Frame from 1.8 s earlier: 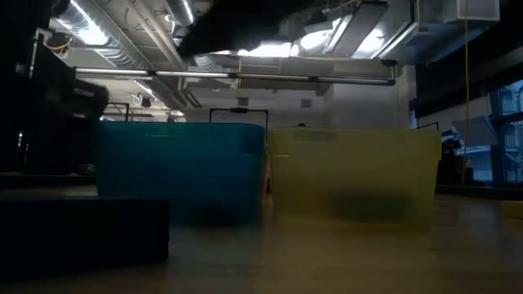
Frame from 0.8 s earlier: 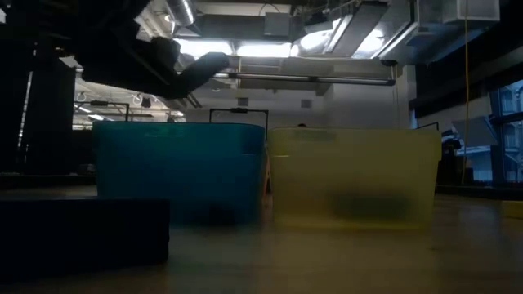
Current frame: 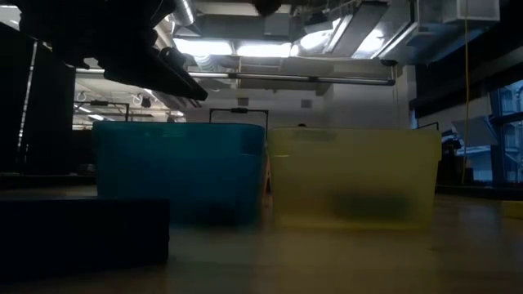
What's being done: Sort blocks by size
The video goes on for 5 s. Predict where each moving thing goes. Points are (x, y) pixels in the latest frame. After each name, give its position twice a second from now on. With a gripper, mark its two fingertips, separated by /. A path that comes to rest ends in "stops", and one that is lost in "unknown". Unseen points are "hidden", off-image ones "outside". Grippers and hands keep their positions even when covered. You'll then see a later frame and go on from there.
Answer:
blue plastic bin: (180, 173) (180, 173) (180, 173) (180, 173) (176, 173) (162, 173) (155, 173) stops
yellow plastic bin: (354, 178) (354, 178) (354, 178) (354, 178) (348, 176) (334, 177) (327, 178) stops
large dark block: (82, 236) (82, 236) (82, 236) (82, 236) (82, 236) (82, 236) (73, 210) (89, 140) (141, 87) (135, 192) (135, 194)
robot's left gripper: (204, 95)/(191, 92) (204, 95)/(190, 93) (204, 95)/(190, 92) (204, 95)/(190, 92) (204, 95)/(190, 92) (203, 97)/(189, 94) (202, 96)/(188, 93) (195, 45)/(179, 34) (175, 31)/(157, 18) (132, 103)/(108, 98) (115, 147)/(87, 140)
robot's right gripper: outside (114, 62)/(128, 85) (95, 114)/(116, 121) (94, 113)/(121, 125) (127, 156)/(146, 157) (100, 200)/(128, 188) (110, 198)/(120, 193) (123, 93)/(128, 98) (187, 51)/(188, 50) (191, 89)/(194, 85) (281, 112)/(278, 112)

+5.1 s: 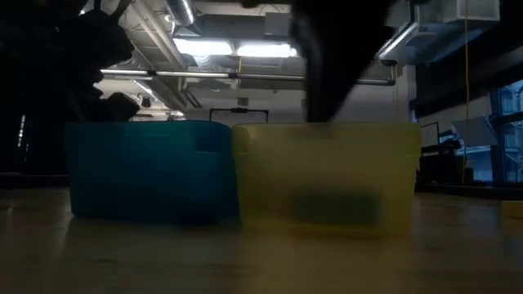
blue plastic bin: (152, 173) (188, 173) stops
yellow plastic bin: (326, 178) (375, 180) stops
large dark block: (135, 194) (165, 198) stops
robot's left gripper: (122, 150)/(93, 142) (147, 159)/(119, 151) (71, 125)/(24, 109) outside outside outside outside (160, 94)/(143, 93) (230, 119)/(226, 122) (236, 139)/(233, 144) (223, 145)/(219, 150)
robot's right gripper: (309, 114)/(304, 113) (381, 142)/(372, 135) (361, 119)/(354, 115) (361, 119)/(354, 114) (352, 119)/(346, 115) (358, 119)/(352, 115) (372, 49)/(366, 51) outside outside outside (483, 53)/(481, 55)

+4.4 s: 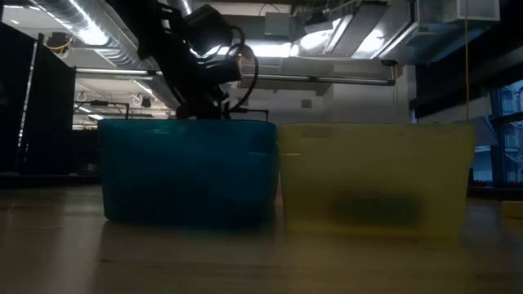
red block: hidden hidden hidden hidden hidden hidden hidden hidden (458, 112) (424, 140) (391, 167)
robot's left gripper: (235, 140)/(232, 144) (224, 144)/(220, 149) (222, 145)/(218, 150) (222, 146)/(218, 150) (221, 146)/(217, 151) (221, 146)/(216, 151) (221, 146)/(217, 151) (220, 126)/(214, 130) (208, 114)/(200, 117) (206, 114)/(198, 117) (198, 118)/(189, 119)
robot's right gripper: outside (439, 32)/(439, 35) outside outside outside outside outside outside (413, 88)/(405, 95) (337, 72)/(331, 82) (372, 84)/(378, 98)

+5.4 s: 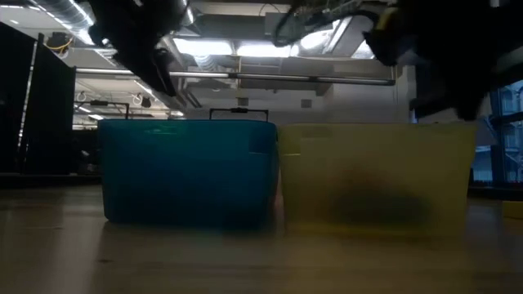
blue plastic bin: (188, 173) (188, 173) (188, 173) (188, 173) (183, 173) (178, 173) stops
yellow plastic bin: (375, 180) (375, 180) (375, 180) (375, 180) (370, 180) (365, 180) stops
large dark block: (165, 198) (165, 198) (165, 198) (165, 198) (160, 198) (154, 199) stops
red block: (364, 189) (364, 189) (364, 189) (364, 189) (360, 190) (355, 190) stops
long yellow block: (513, 210) (513, 210) (513, 210) (513, 210) (484, 177) (447, 136) (371, 93) (265, 70) (221, 72) hidden hidden
robot's left gripper: (173, 95)/(163, 92) (143, 97)/(133, 91) (144, 97)/(133, 91) (144, 98)/(133, 92) (144, 97)/(133, 91) (144, 97)/(133, 91) (138, 63)/(127, 54) (128, 38)/(116, 27) (123, 48)/(109, 34) (130, 72)/(117, 59) (132, 66)/(116, 52)
robot's right gripper: (461, 110)/(468, 112) outside outside outside outside (483, 159)/(487, 161) (385, 89)/(392, 99) (224, 27)/(234, 45) (193, 58)/(206, 74) (208, 46)/(228, 86) (383, 49)/(394, 100)

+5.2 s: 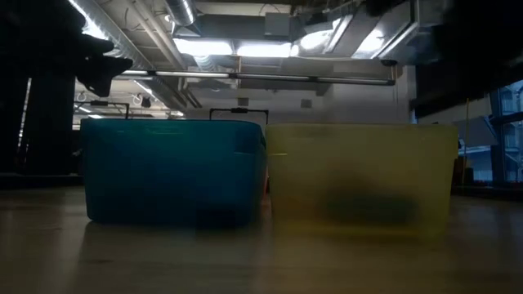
long red block: hidden hidden hidden hidden hidden hidden (512, 128) (436, 79) (312, 46) (243, 76) hidden
robot's left gripper: (131, 65)/(115, 50) (130, 65)/(114, 50) (130, 66)/(113, 52) (130, 66)/(113, 51) (128, 76)/(112, 62) (128, 77)/(112, 63) (130, 62)/(113, 54) (131, 38)/(114, 24) (128, 24)/(109, 9) (128, 26)/(110, 12) (131, 51)/(114, 39)
robot's right gripper: (452, 22)/(458, 83) outside outside outside outside outside outside (431, 57)/(436, 68) (264, 28)/(275, 41) (208, 46)/(220, 58) (195, 112)/(209, 118)

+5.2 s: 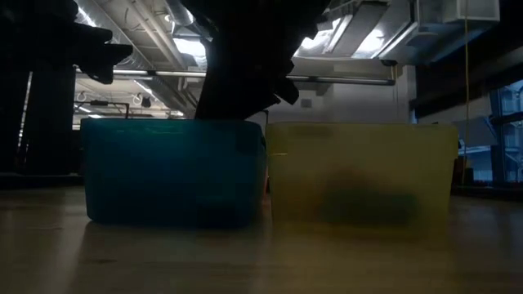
robot's left gripper: (131, 52)/(114, 40) (134, 63)/(119, 52) (135, 71)/(122, 63) (133, 80)/(120, 72) stops
robot's right gripper: (194, 113)/(210, 120) (217, 82)/(236, 103) (414, 46)/(428, 63) outside outside outside outside outside (438, 138)/(455, 135) (326, 94)/(343, 94) (330, 113)/(342, 109)

